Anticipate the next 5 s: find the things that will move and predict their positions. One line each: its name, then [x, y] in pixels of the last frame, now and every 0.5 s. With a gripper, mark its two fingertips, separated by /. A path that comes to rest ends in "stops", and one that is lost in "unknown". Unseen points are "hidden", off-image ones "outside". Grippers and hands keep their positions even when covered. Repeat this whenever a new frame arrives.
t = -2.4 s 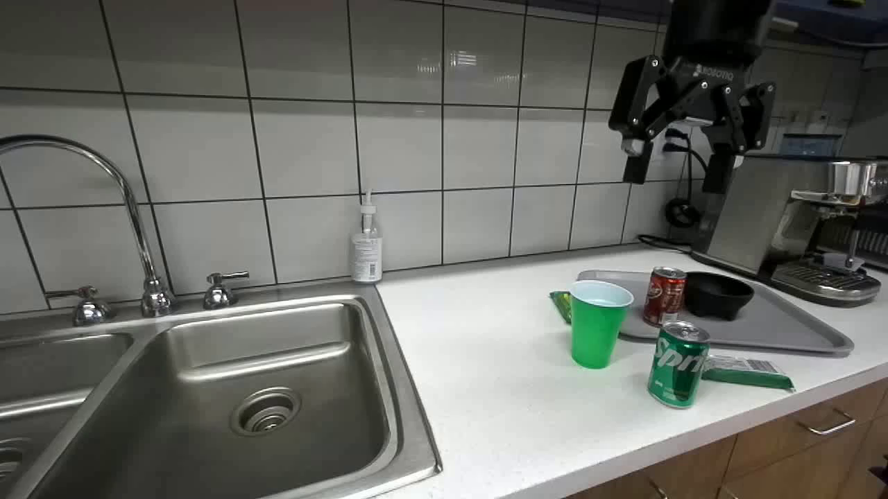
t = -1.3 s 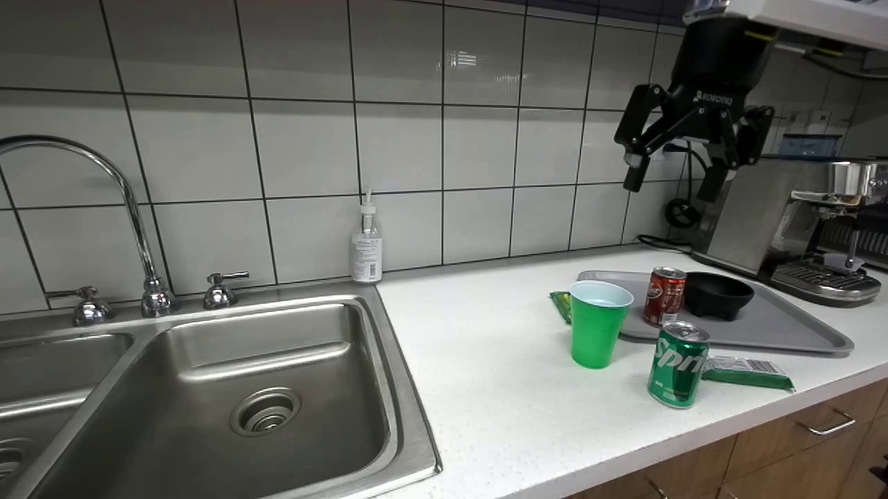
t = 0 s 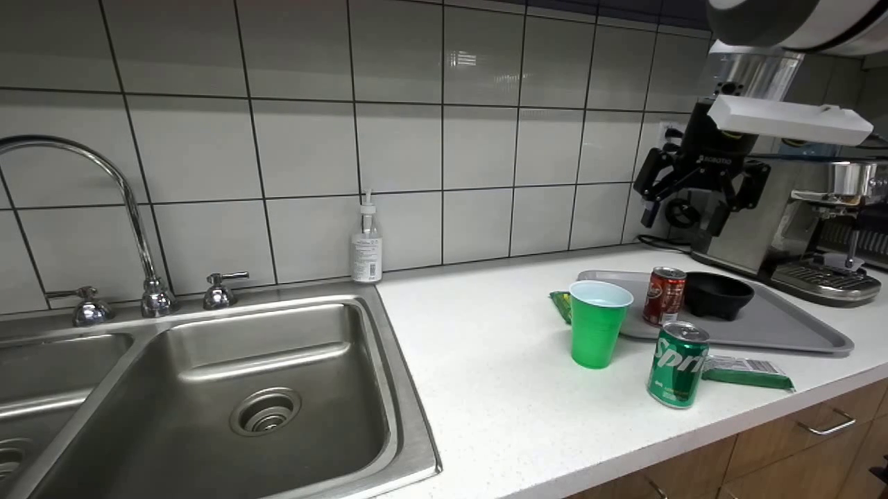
red soda can: [665, 297] [665, 297] [665, 297] [665, 297] [665, 297] [665, 297] [665, 297] [664, 296] [652, 288] [640, 280] [617, 275]
gripper: [708, 232]/[649, 227] [703, 243]/[647, 239] [706, 254]/[652, 251] [717, 267]/[662, 264] [712, 280]/[658, 277] [702, 285]/[649, 281] [698, 285]/[646, 280] [686, 289]/[649, 284] [681, 288]/[647, 284] [661, 278]/[628, 274] [637, 264]/[604, 260]

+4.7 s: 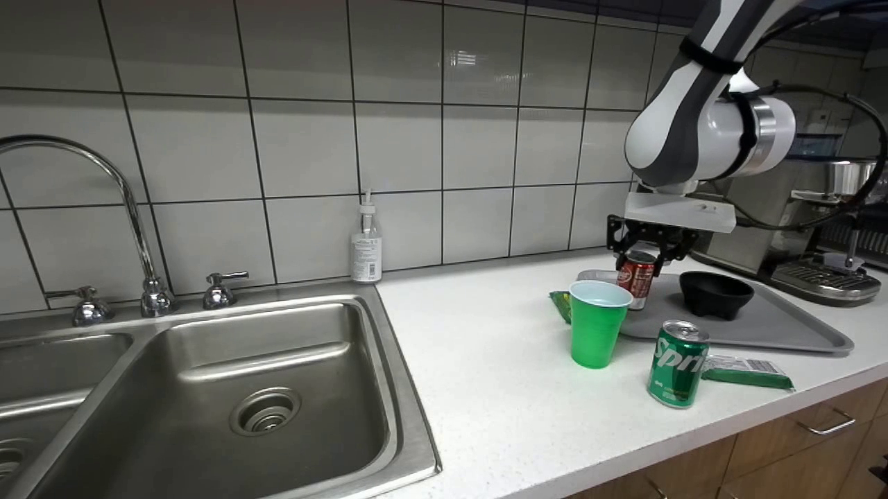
red soda can: [635, 277] [607, 273] [579, 269] [548, 275] [515, 283] [487, 292] [469, 312] [462, 330] [464, 337] stops
gripper: [653, 273]/[620, 269] [628, 262]/[595, 258] [599, 260]/[567, 257] [565, 257]/[533, 255] [530, 268]/[497, 268] [504, 279]/[470, 280] [486, 297]/[451, 301] [479, 315]/[444, 319] [481, 319]/[441, 324] [484, 301]/[430, 307] [489, 273]/[436, 275]

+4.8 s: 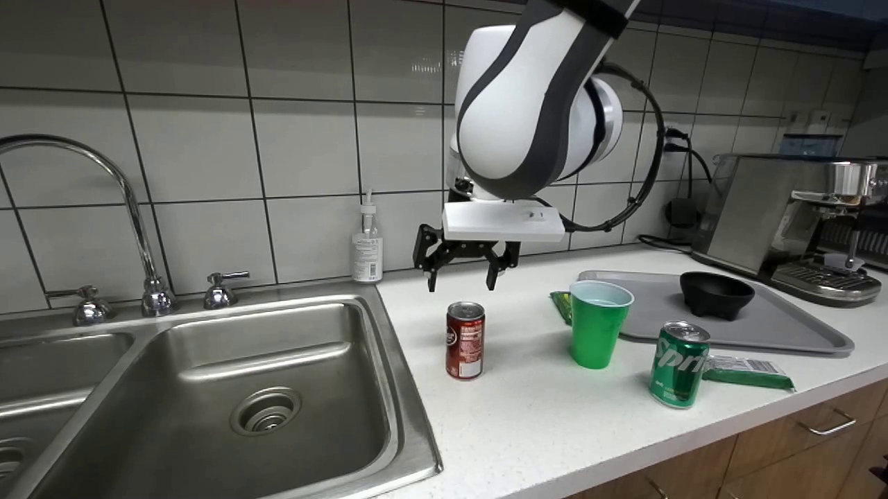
gripper: [486, 285]/[433, 289] [497, 256]/[445, 256] [521, 236]/[471, 233] [557, 224]/[507, 220] [595, 216]/[545, 212] [642, 214]/[590, 210] [692, 218]/[637, 213] [728, 220]/[671, 214] [730, 220]/[672, 214] [730, 221]/[672, 216] [726, 226]/[669, 220]

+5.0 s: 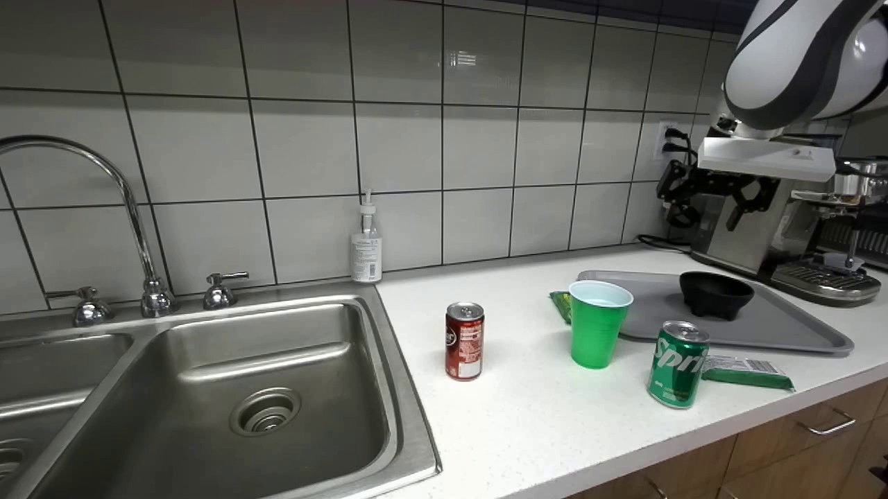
gripper: [726, 226]/[669, 220] [725, 229]/[668, 221] [719, 228]/[665, 219] [712, 238]/[662, 230] [709, 253]/[661, 246] [708, 267]/[660, 261] [713, 281]/[665, 276] [714, 287]/[665, 282] [710, 285]/[663, 281] [703, 286]/[664, 282] [685, 287]/[674, 286]

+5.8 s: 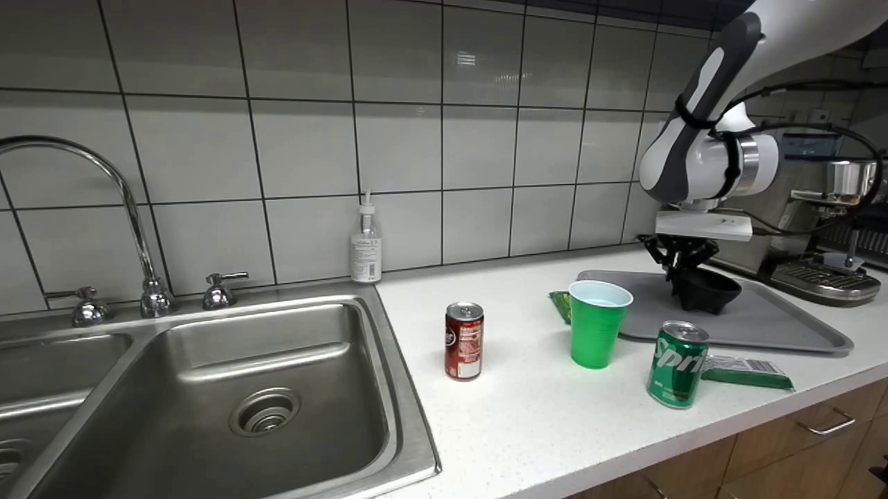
black bowl: [705, 291] [678, 279] [652, 271] [628, 271] [604, 271] [582, 272] [563, 274] [541, 277] [520, 281] [506, 287] [500, 296]
gripper: [674, 280]/[669, 280] [649, 272]/[645, 272] [623, 262]/[619, 262] [599, 262]/[595, 263] [575, 265]/[572, 266] [554, 268]/[551, 268] [535, 269]/[531, 270] [513, 272]/[510, 273] [490, 277]/[486, 278] [474, 282]/[470, 283] [465, 292]/[462, 293]

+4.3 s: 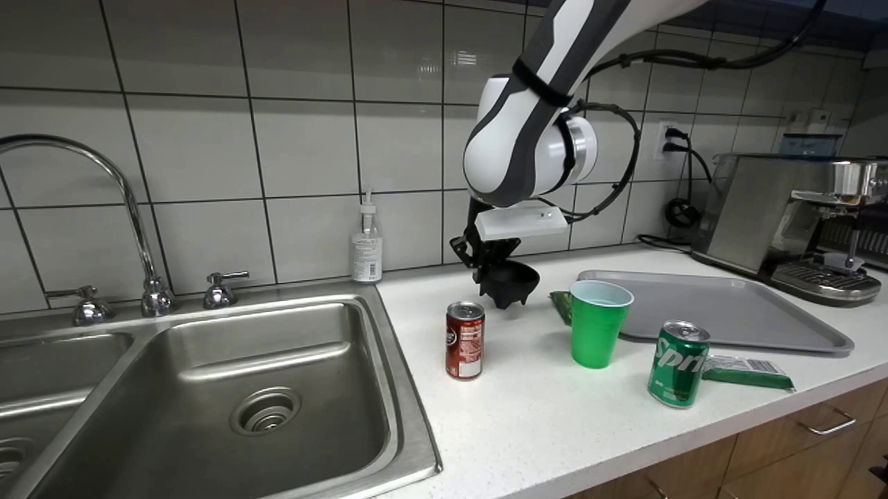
black bowl: [509, 283] [503, 292] [496, 301] [491, 308] stops
gripper: [480, 280]/[477, 281] [468, 287]/[464, 288] [465, 297]/[462, 298] [477, 296]/[453, 303] [492, 273]/[452, 284] [515, 244]/[475, 254] [539, 232]/[498, 241] [560, 230]/[520, 238] [575, 227]/[532, 235] [589, 230]/[544, 236] [595, 234]/[548, 239]

